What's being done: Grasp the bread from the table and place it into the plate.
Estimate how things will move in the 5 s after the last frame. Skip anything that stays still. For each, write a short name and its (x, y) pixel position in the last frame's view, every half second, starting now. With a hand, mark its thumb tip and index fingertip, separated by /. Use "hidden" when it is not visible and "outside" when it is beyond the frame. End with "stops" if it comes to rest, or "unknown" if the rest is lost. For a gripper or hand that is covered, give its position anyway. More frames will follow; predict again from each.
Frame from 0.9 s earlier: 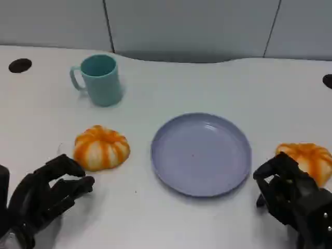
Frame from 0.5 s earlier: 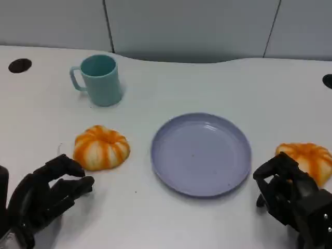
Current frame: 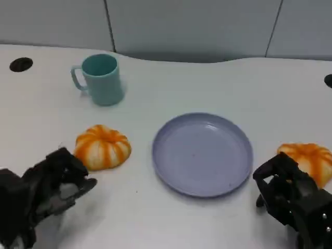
orange striped bread: (102, 148) (102, 148) (102, 148) (102, 148) (102, 148) (98, 148) (102, 138) (129, 117) (162, 133) (195, 150) (209, 156)
left robot hand: (95, 182)/(87, 174) (91, 155)/(102, 123) (92, 158)/(105, 128) (94, 160)/(108, 133) (95, 163)/(112, 138) (92, 165)/(104, 141) (102, 157)/(103, 130) (134, 141)/(127, 105) (157, 147)/(163, 110) (181, 153)/(200, 115) (176, 146)/(197, 103)
right robot hand: (259, 205)/(256, 178) (257, 204)/(255, 177) (257, 205)/(255, 177) (257, 205)/(255, 178) (257, 206)/(255, 178) (258, 207)/(256, 180) (258, 208)/(256, 180) (254, 208)/(252, 180) (249, 209)/(246, 182) (245, 210)/(241, 183) (245, 209)/(241, 182)

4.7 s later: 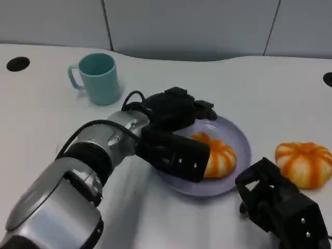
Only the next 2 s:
left robot hand: (190, 155)/(215, 117) (167, 139)/(185, 93) (129, 140)/(139, 103) (95, 171)/(92, 158) (94, 193)/(86, 187)
right robot hand: (243, 211)/(239, 184) (246, 209)/(243, 181) (253, 206)/(250, 178) (259, 203)/(256, 176) (259, 202)/(256, 175)

